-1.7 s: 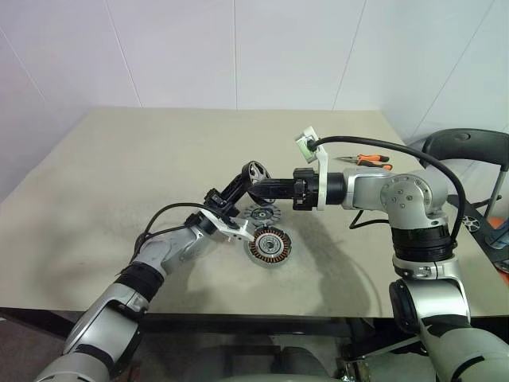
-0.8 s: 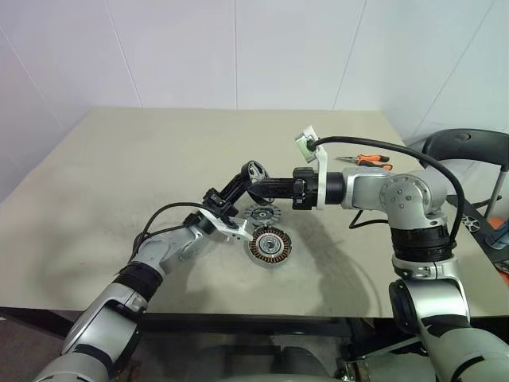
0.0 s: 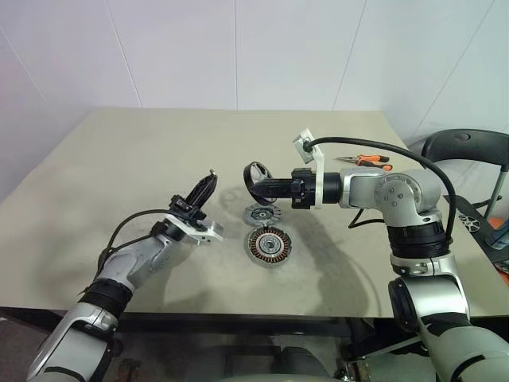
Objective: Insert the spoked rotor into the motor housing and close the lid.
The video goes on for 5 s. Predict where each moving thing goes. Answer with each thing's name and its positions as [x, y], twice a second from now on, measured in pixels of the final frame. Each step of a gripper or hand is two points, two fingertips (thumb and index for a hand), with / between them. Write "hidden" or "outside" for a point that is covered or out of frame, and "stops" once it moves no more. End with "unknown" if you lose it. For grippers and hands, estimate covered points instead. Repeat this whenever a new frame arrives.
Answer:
spoked metal rotor: [259, 183] [277, 196] [293, 212] [301, 225] stops
small metal ring: [212, 172] [203, 189] [197, 211] [198, 230] [201, 232] [207, 229] [215, 229] [219, 233] [220, 234] [220, 234] [226, 237]
left gripper: [212, 174]/[216, 176] [203, 190]/[208, 194] [197, 211]/[202, 215] [197, 230]/[202, 233] [201, 232]/[206, 236] [206, 229]/[211, 232] [205, 214]/[216, 221] [183, 208]/[195, 217] [190, 214]/[202, 225] [210, 219]/[222, 230] [215, 224]/[226, 234]
right gripper: [254, 185]/[249, 189] [272, 201]/[268, 207] [289, 219]/[285, 226] [302, 230]/[298, 243] [313, 228]/[308, 253] [306, 219]/[300, 245] [301, 214]/[294, 241] [297, 216]/[291, 243] [296, 218]/[289, 244] stops

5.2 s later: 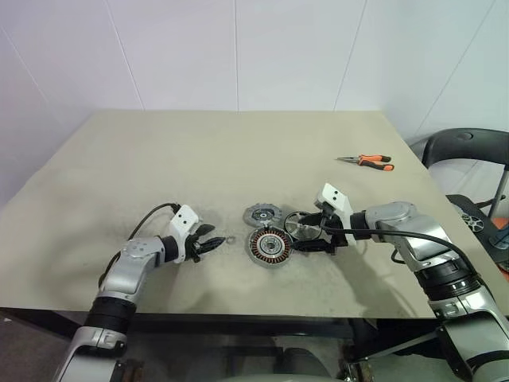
small metal ring: [231, 240] [225, 248] [225, 248] [226, 248] [226, 248] [227, 249] stops
left gripper: [215, 227]/[226, 238] [220, 226]/[231, 236] [227, 224]/[236, 235] [228, 232]/[237, 244] [228, 239]/[237, 251] [228, 242]/[231, 246] [226, 243]/[229, 246] [222, 236]/[229, 245] [223, 238]/[232, 251] [223, 232]/[239, 252] [227, 236]/[243, 258]

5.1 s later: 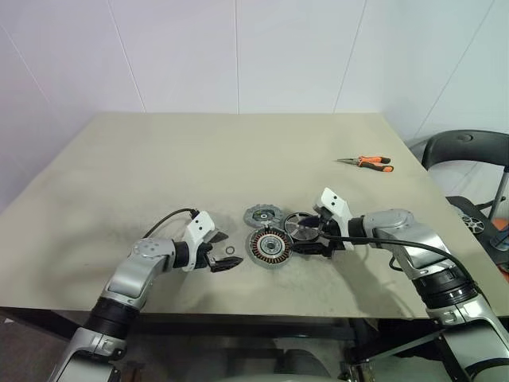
small metal ring: [230, 250] [230, 249] [226, 250] [226, 251] [227, 250] [226, 250] [224, 246] [222, 241] [228, 233] [249, 228] [264, 222]
left gripper: [228, 236]/[243, 259] [230, 235]/[245, 257] [225, 234]/[240, 257] [225, 236]/[236, 259] [228, 238]/[237, 254] [229, 241]/[235, 253] [227, 240]/[232, 249] [225, 235]/[229, 243] [231, 228]/[235, 236] [250, 224]/[254, 232] [263, 219]/[266, 226]
right gripper: [297, 222]/[289, 248] [298, 225]/[290, 250] [299, 225]/[289, 249] [298, 223]/[288, 247] [298, 224]/[289, 248] [298, 223]/[288, 247] [297, 223]/[287, 246] [296, 222]/[287, 247] [298, 220]/[289, 246] [312, 205]/[302, 231] [324, 199]/[312, 225]

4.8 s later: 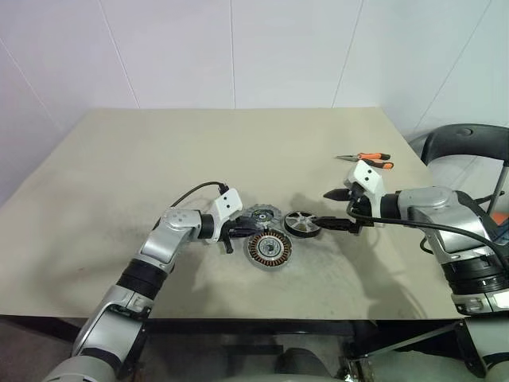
small metal ring: [260, 226] [270, 216] [273, 242] [273, 242] [274, 242] [275, 244] [273, 244] stops
left gripper: [259, 222]/[263, 230] [270, 213]/[271, 220] [271, 235]/[274, 244] [272, 234]/[274, 243] [274, 233]/[278, 242] [280, 238]/[283, 246] [275, 233]/[285, 251] [252, 217]/[263, 230] [229, 200]/[242, 209] [209, 186]/[224, 193] [208, 190]/[224, 196]
right gripper: [323, 196]/[311, 221] [324, 205]/[313, 230] [317, 208]/[305, 235] [317, 209]/[304, 236] [316, 210]/[304, 236] [315, 211]/[305, 238] [315, 213]/[305, 240] [300, 218]/[292, 237] [284, 223]/[280, 235] [272, 228]/[270, 234] [267, 233]/[265, 241]

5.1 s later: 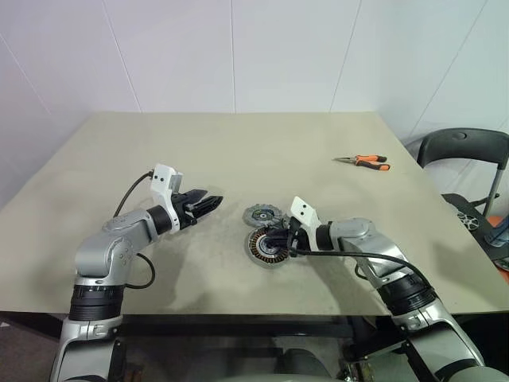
spoked metal rotor: [300, 226] [300, 226] [300, 226] [302, 226] [304, 227] [304, 227] [304, 227] [302, 228] [304, 229] [304, 229] [281, 226]
right gripper: [266, 234]/[264, 242] [269, 222]/[266, 227] [261, 228]/[259, 232] [260, 231]/[259, 236] [265, 234]/[263, 240] [263, 235]/[260, 241] [264, 224]/[260, 228] [268, 234]/[265, 240] [302, 187]/[299, 193] [344, 201]/[331, 209] [342, 213]/[336, 215]

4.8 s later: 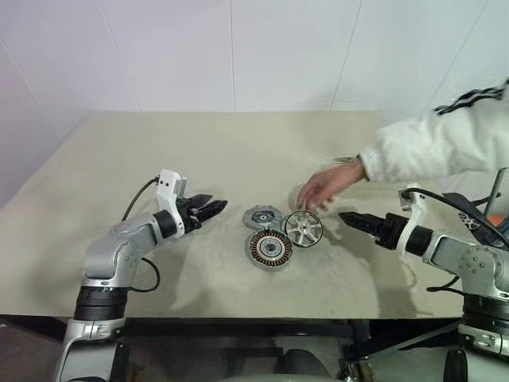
spoked metal rotor: [304, 229] [246, 221] [223, 228] [221, 239] [220, 240] [222, 239] [226, 238] [227, 237] [226, 236] [225, 232] [247, 224]
left gripper: [213, 196]/[227, 201] [210, 195]/[225, 200] [198, 210]/[211, 223] [190, 229]/[200, 249] [199, 241]/[209, 256] [205, 243]/[213, 249] [208, 242]/[214, 244] [217, 240]/[223, 237] [220, 238]/[226, 233] [218, 235]/[222, 230] [239, 227]/[243, 221]
right gripper: [344, 213]/[338, 214] [338, 214]/[332, 215] [330, 216]/[324, 218] [326, 218]/[316, 220] [330, 218]/[315, 223] [331, 220]/[315, 225] [332, 221]/[316, 227] [332, 222]/[316, 228] [331, 223]/[314, 229] [326, 222]/[310, 231] [317, 225]/[303, 242]
human hand: [309, 209]/[298, 206] [253, 208]/[245, 206] [323, 171]/[316, 173] [415, 135]/[408, 140] outside outside outside outside outside outside outside

